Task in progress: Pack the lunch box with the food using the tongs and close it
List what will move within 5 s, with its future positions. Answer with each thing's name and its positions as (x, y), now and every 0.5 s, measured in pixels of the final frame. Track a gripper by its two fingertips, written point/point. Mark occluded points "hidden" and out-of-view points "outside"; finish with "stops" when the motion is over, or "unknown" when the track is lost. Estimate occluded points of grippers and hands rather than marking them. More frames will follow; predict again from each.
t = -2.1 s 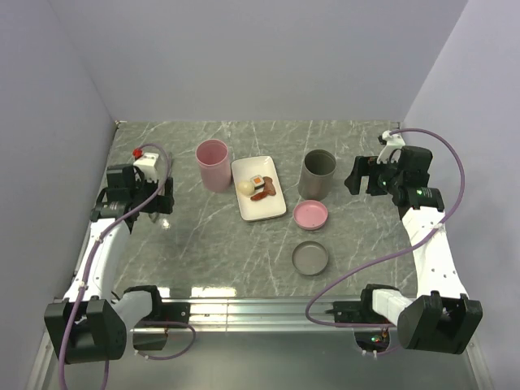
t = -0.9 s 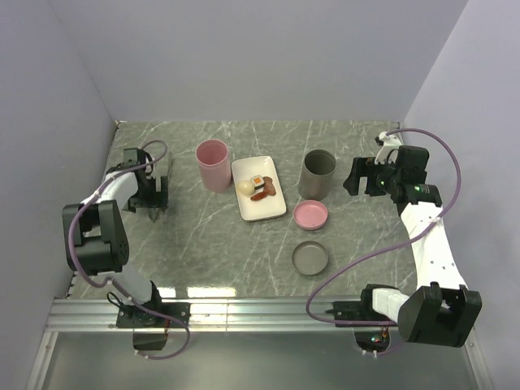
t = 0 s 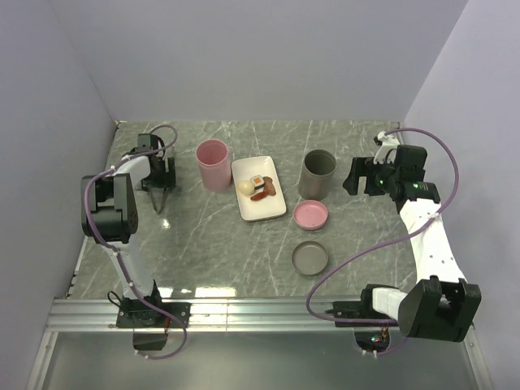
metal tongs: (158, 180) (158, 180) (157, 176) (150, 178) (143, 170) (161, 161) (194, 158) (220, 172) (228, 181) (233, 186) (231, 187)
robot's left gripper: (148, 190)/(171, 189) (146, 186)/(170, 183) (145, 182)/(168, 178) (139, 190)/(159, 189) (130, 177)/(151, 177) (135, 143)/(157, 147) (191, 158)/(205, 170) (222, 173)/(231, 186) (231, 181)/(240, 194) (233, 187)/(241, 200) (233, 189)/(241, 203)
robot's right gripper: (344, 184)/(370, 183) (344, 183)/(369, 182) (344, 183)/(369, 182) (341, 183)/(365, 181) (336, 181)/(359, 178) (326, 164)/(348, 154) (301, 162)/(320, 131) (258, 201)/(259, 167) (245, 191)/(243, 166) (247, 191)/(244, 177) (247, 190)/(245, 182)

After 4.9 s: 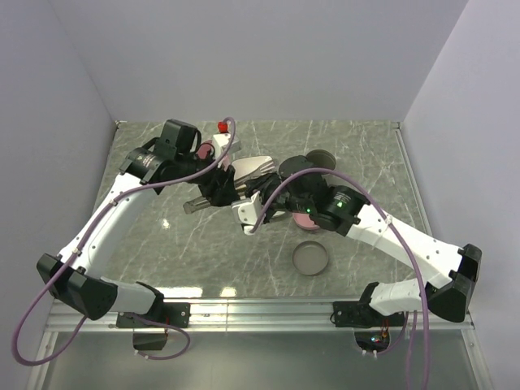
metal tongs: (231, 187) (232, 189) (234, 189) (229, 180) (221, 178) (222, 182) (224, 182) (225, 181) stops
robot's left gripper: (233, 188)/(241, 202) (233, 191)/(241, 205) (235, 192)/(243, 205) (224, 180)/(234, 191) (213, 175)/(224, 189) (213, 176)/(221, 192) (212, 177)/(216, 194) (212, 178)/(216, 194) (212, 173)/(215, 189) (215, 175)/(218, 190) (216, 177)/(219, 188)
robot's right gripper: (248, 191)/(245, 182) (248, 192)/(246, 184) (252, 196)/(247, 180) (263, 203)/(261, 174) (300, 187)/(317, 159) (313, 183)/(334, 161) stops

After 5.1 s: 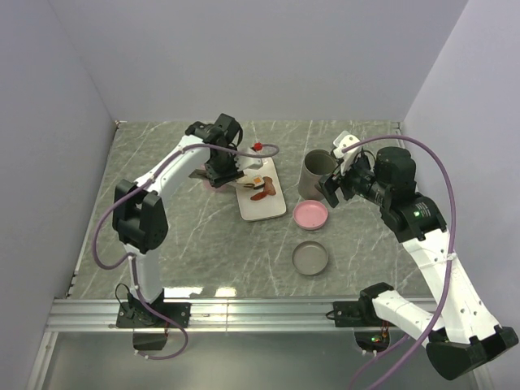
metal tongs: (227, 178) (223, 164) (208, 155) (194, 153) (190, 158) (196, 152) (226, 168) (227, 174) (230, 177) stops
cream round bun: (247, 182) (253, 156) (236, 140) (221, 134) hidden hidden hidden hidden hidden hidden hidden
robot's left gripper: (217, 176)/(219, 187) (219, 162)/(224, 173) (201, 151)/(209, 158) (187, 157)/(196, 163) (179, 158)/(195, 168) (188, 148)/(202, 160) (220, 166)/(229, 179) (220, 172)/(229, 185) (224, 177)/(232, 189) (225, 178)/(232, 190) (226, 180)/(231, 188)

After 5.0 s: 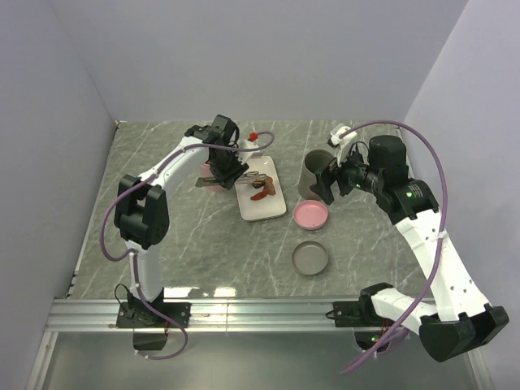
metal tongs: (232, 180) (214, 170) (196, 160) (185, 159) (184, 160) (188, 159) (208, 169) (224, 189) (227, 191) stops
sushi roll piece: (258, 181) (243, 167) (228, 152) (218, 148) hidden hidden hidden hidden hidden hidden hidden
robot's left gripper: (226, 180)/(231, 188) (226, 167)/(231, 174) (197, 147)/(204, 154) (181, 162)/(189, 167) (178, 160)/(187, 166) (176, 155)/(187, 163) (209, 169)/(216, 182) (219, 188)/(225, 202) (223, 188)/(228, 201) (225, 192)/(229, 202) (225, 195)/(228, 202)
robot's right gripper: (311, 186)/(332, 165) (311, 186)/(332, 165) (310, 185)/(331, 166) (308, 186)/(328, 168) (308, 187)/(328, 170) (308, 187)/(327, 170) (309, 178)/(330, 163) (324, 161)/(345, 153) stops

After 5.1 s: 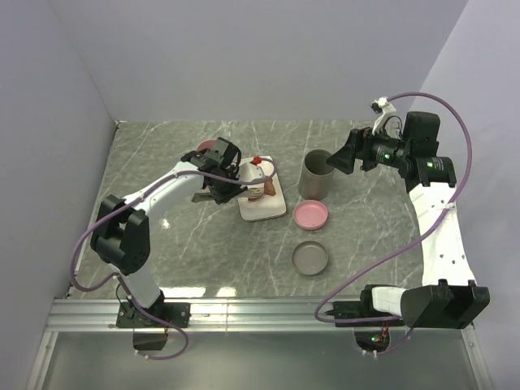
metal tongs: (228, 194) (234, 174) (252, 161) (276, 157) (284, 156) (284, 159) (250, 170) (245, 188) (252, 198) (253, 199) (250, 204)
red sausage: (256, 197) (265, 174) (286, 159) (310, 156) (318, 154) hidden hidden hidden hidden hidden hidden
robot's left gripper: (225, 195)/(228, 201) (226, 188)/(228, 194) (246, 152)/(249, 159) (275, 158)/(277, 164) (282, 157)/(285, 165) (279, 155)/(286, 167) (233, 160)/(243, 170) (232, 188)/(243, 197) (239, 199)/(252, 207) (242, 199)/(255, 208) (239, 204)/(251, 212)
robot's right gripper: (328, 159)/(347, 152) (328, 159)/(347, 152) (331, 158)/(350, 152) (341, 151)/(361, 148) (343, 150)/(363, 148) stops

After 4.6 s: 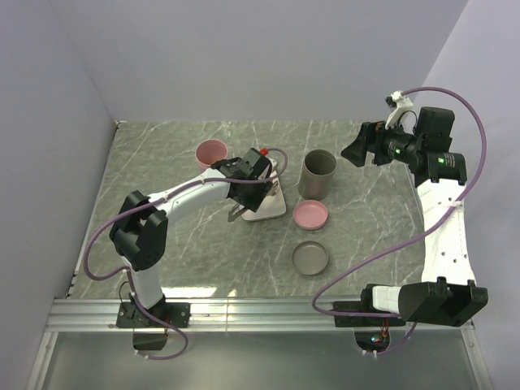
metal tongs: (253, 200) (249, 205) (250, 204) (246, 203) (242, 201) (245, 197) (245, 194) stops
brown meat piece: (269, 186) (269, 186) (269, 186) hidden hidden (264, 176) hidden hidden hidden hidden hidden
robot's left gripper: (242, 200)/(255, 208) (238, 205)/(250, 213) (239, 206)/(252, 214) (237, 205)/(249, 213) (230, 204)/(242, 212) (235, 198)/(247, 207) (233, 195)/(245, 204) (232, 194)/(244, 202) stops

